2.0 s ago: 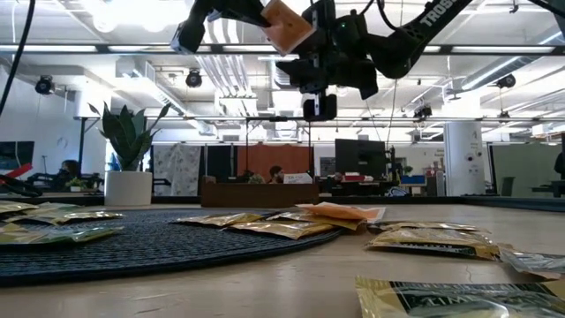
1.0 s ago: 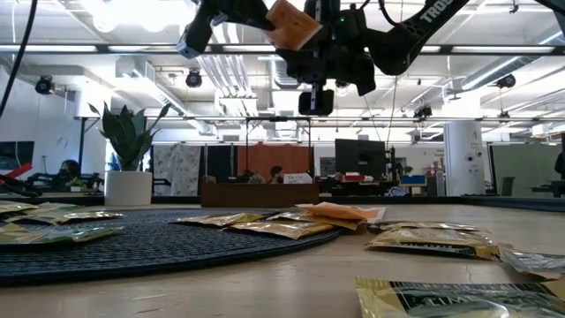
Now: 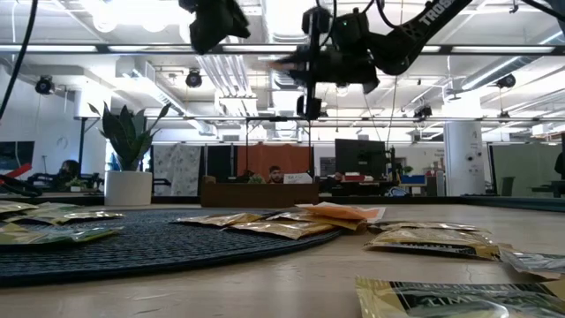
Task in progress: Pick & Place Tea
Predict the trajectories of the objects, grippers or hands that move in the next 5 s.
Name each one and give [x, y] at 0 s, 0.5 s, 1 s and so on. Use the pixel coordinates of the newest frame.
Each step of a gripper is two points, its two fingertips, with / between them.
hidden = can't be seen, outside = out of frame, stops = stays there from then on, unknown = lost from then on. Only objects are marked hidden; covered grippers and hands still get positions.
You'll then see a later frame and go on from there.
orange and white tea packet: [281, 64] [286, 130] [295, 147] [290, 151] [290, 165] [296, 175] [298, 180] stops
robot's left gripper: [245, 26]/[247, 35] [210, 90]/[216, 91] [220, 93]/[229, 89] [222, 95]/[232, 90] [222, 95]/[231, 91] [218, 103]/[227, 99] [218, 103]/[227, 99] [218, 105]/[227, 100] [219, 106]/[228, 102] [241, 132]/[249, 127] [268, 158]/[275, 153]
robot's right gripper: [267, 67]/[267, 67] [288, 124]/[288, 124] [295, 137]/[295, 137] [289, 146]/[289, 146] [289, 161]/[289, 161] [296, 168]/[296, 168] [297, 167]/[298, 168] [304, 161]/[307, 164] [297, 150]/[300, 153] [329, 158]/[332, 160] [336, 158]/[339, 160]

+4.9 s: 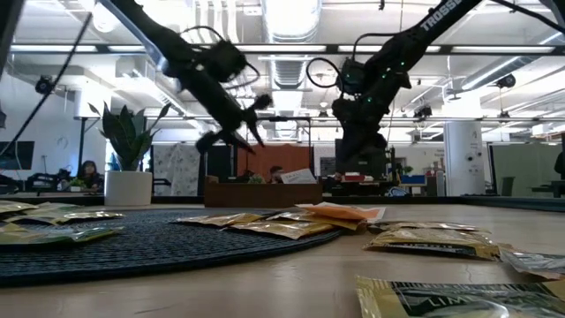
robot's left gripper: [259, 153]/[266, 148] [270, 177]/[278, 174] [278, 179]/[285, 176] [278, 169]/[285, 166] [260, 181]/[268, 179] [258, 189]/[267, 187] [260, 188]/[269, 186] [261, 186]/[269, 183] [260, 168]/[268, 165] [253, 157]/[261, 155] [250, 161]/[258, 159]
robot's right gripper: [338, 159]/[340, 161] [332, 155]/[334, 157] [329, 153]/[332, 156] [320, 153]/[323, 156] [307, 156]/[309, 158] [303, 170]/[305, 172] [310, 172]/[312, 174] [301, 151]/[302, 155] [302, 165]/[304, 167] [307, 184]/[308, 185] [298, 169]/[300, 170]

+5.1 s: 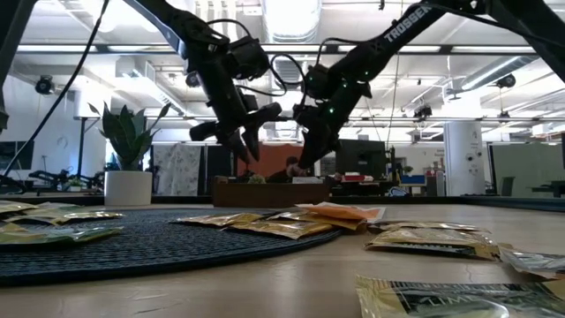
robot's left gripper: [249, 162]/[257, 160] [249, 163]/[257, 162] [189, 158]/[196, 158] [129, 151]/[137, 150] [149, 151]/[158, 152] [105, 156]/[113, 154] [4, 163]/[12, 167] [71, 179]/[81, 176] [93, 178]/[104, 171] [75, 177]/[86, 170] [17, 201]/[32, 190]
robot's right gripper: [298, 167]/[300, 168] [321, 153]/[321, 156] [337, 165]/[337, 169] [335, 164]/[335, 167] [329, 163]/[330, 166] [328, 161]/[329, 165] stops

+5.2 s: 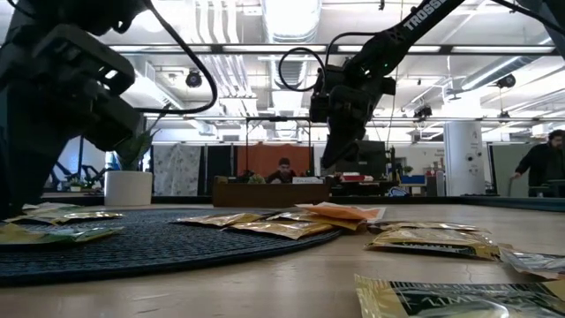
green tea packet: [55, 235] [57, 236] [49, 225] [69, 212] [130, 146] [190, 80] [235, 93] [269, 158] [296, 210] stops
robot's left gripper: [4, 207]/[20, 197] outside/[14, 225] [5, 233]/[5, 233] [65, 173]/[65, 172] [171, 103]/[171, 103] [210, 50]/[210, 50] [230, 29]/[230, 29] [241, 57]/[241, 57] [258, 53]/[258, 53] [246, 85]/[246, 85] [259, 160]/[259, 160]
robot's right gripper: [323, 161]/[323, 165] [322, 161]/[322, 164] [319, 160]/[319, 163] [318, 159]/[318, 163] [306, 136]/[306, 141] [291, 92]/[291, 97] [298, 75]/[298, 80] [302, 58]/[302, 62] [302, 54]/[301, 58] [315, 74]/[314, 78] [338, 150]/[339, 155]

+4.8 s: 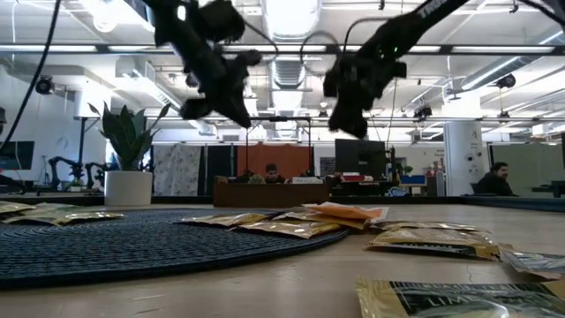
round dark woven placemat: [147, 244] [147, 244] [147, 244] [147, 244] [147, 244] [147, 244] [147, 244] [147, 244] [147, 244] [154, 239] [162, 235]
robot's left gripper: [250, 130]/[250, 130] [271, 184]/[271, 184] [278, 203]/[278, 203] [293, 211]/[293, 211] [289, 212]/[293, 209] [265, 172]/[270, 170] [260, 162]/[265, 159] [273, 180]/[279, 176] [282, 203]/[287, 199] [278, 208]/[283, 204] [279, 201]/[284, 197]
robot's right gripper: [329, 125]/[329, 130] [340, 182]/[341, 186] [340, 204]/[342, 208] [338, 210]/[340, 214] [328, 209]/[331, 213] [320, 188]/[322, 191] [307, 174]/[308, 178] [314, 185]/[316, 189] [313, 200]/[314, 204] [322, 205]/[324, 209] [319, 196]/[321, 201]

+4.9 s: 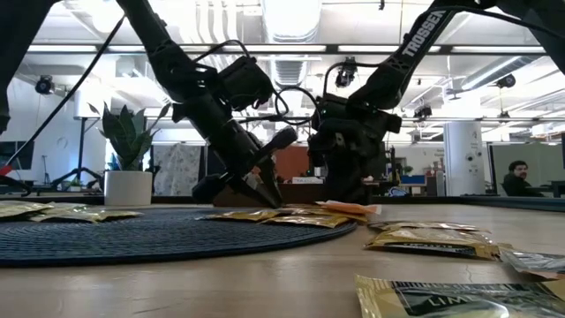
green tea packet: [301, 207] [301, 207] [295, 206] [288, 206] [279, 207] [267, 207] [262, 206] [266, 204] [272, 203] [287, 179] [273, 131]
round dark woven placemat: [162, 235] [162, 235] [157, 236] [153, 238] [145, 240] [134, 242] [131, 241] [134, 239] stops
robot's left gripper: [276, 206]/[282, 203] [273, 196]/[279, 192] [278, 208]/[284, 204] [272, 221]/[278, 218] [271, 223]/[276, 220] [239, 249]/[245, 248] [263, 233]/[266, 233] [270, 226]/[273, 227] [273, 222]/[275, 222] [249, 198]/[252, 198] [225, 157]/[229, 155]
robot's right gripper: [323, 203]/[325, 208] [312, 184]/[313, 188] [305, 187]/[306, 191] [315, 184]/[316, 188] [310, 191]/[314, 199] [308, 194]/[313, 205] [305, 186]/[311, 200] [304, 192]/[310, 204] [302, 196]/[304, 199] [300, 171]/[300, 171] [278, 126]/[278, 126]

